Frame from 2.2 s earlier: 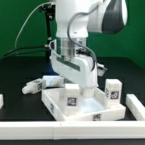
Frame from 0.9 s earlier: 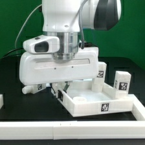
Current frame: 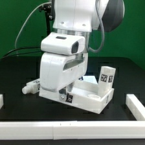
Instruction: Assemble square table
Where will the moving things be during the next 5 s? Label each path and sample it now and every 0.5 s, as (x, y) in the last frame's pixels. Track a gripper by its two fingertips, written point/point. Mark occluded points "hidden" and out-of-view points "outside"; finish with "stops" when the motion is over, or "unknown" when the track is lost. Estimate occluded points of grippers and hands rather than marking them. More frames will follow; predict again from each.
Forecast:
white square tabletop with two attached legs: (77, 92) (81, 93) (89, 96) (102, 101) (106, 104) (104, 105) stops
gripper: (64, 99)/(65, 99) (73, 103)/(73, 102) (94, 107)/(93, 106) (97, 112)/(96, 111) (103, 117)/(103, 116) (102, 119)/(101, 116) (98, 98)/(97, 90) (90, 90)/(100, 85) (77, 58)/(97, 58) (62, 55)/(86, 56) (60, 56)/(84, 58)

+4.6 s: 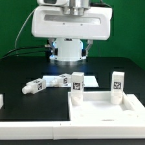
white table leg: (61, 80) (61, 80) (61, 80) (61, 80) (62, 81) (64, 82) (75, 82) (85, 82) (91, 82) (88, 82) (65, 82)
gripper: (58, 55)/(82, 56) (58, 58)/(81, 60) (52, 66)/(66, 69) (50, 75)/(60, 80) (57, 79)/(66, 84) (59, 80)/(64, 83) (79, 81)/(83, 84) (80, 81)/(83, 84) (90, 81)/(92, 84) (86, 81)/(88, 84) (65, 80)/(66, 82)

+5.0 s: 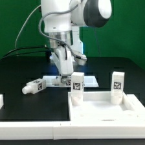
white table leg: (65, 82) (63, 82) (60, 82) (58, 81) (55, 81) (54, 81) (52, 81) (52, 81) (49, 84) stops
white table leg: (34, 86) (34, 86) (34, 86) (33, 86) (32, 87) (32, 86) (31, 86) stops
gripper: (65, 80)/(66, 82) (61, 80)/(62, 83) (54, 80)/(56, 82) (53, 81)/(53, 83) (55, 79)/(52, 82) (50, 83)/(42, 84) (49, 83)/(41, 83) (55, 80)/(47, 79) (58, 79)/(40, 76) (52, 60)/(33, 56) (49, 33)/(27, 26)

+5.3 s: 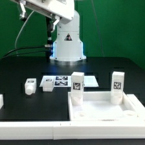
gripper: (48, 30)/(27, 21) (48, 31)/(26, 22) (55, 37)/(34, 29) (54, 37)/(32, 29) (60, 39)/(38, 32) (54, 41)/(39, 30) (55, 42)/(50, 30) (49, 40)/(60, 29) (47, 41)/(68, 35) (44, 43)/(67, 39) (46, 44)/(71, 43)

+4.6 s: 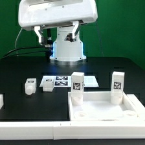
gripper: (44, 44)/(69, 41) (46, 45)/(70, 44) (43, 61)/(65, 59) (43, 64)/(64, 62) (41, 66)/(61, 65) (34, 73)/(56, 72) (35, 72)/(56, 71) (39, 72)/(60, 71) (40, 76)/(60, 76) (41, 79)/(60, 79) (42, 79)/(61, 80)

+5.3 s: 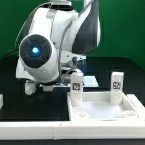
white table leg: (49, 84) (52, 84) (61, 73) (70, 61) (82, 55) (97, 57) (103, 60) (110, 64) (122, 71) (131, 88) (134, 97)
gripper: (43, 80)/(62, 82) (46, 81)/(59, 82) (50, 73)/(59, 73) (58, 60)/(67, 60) (81, 54)/(91, 53) (86, 57)/(97, 56) (96, 61)/(108, 61) (113, 67)/(125, 67) (115, 72)/(127, 72) (122, 90)/(135, 89) (126, 98)/(138, 98)

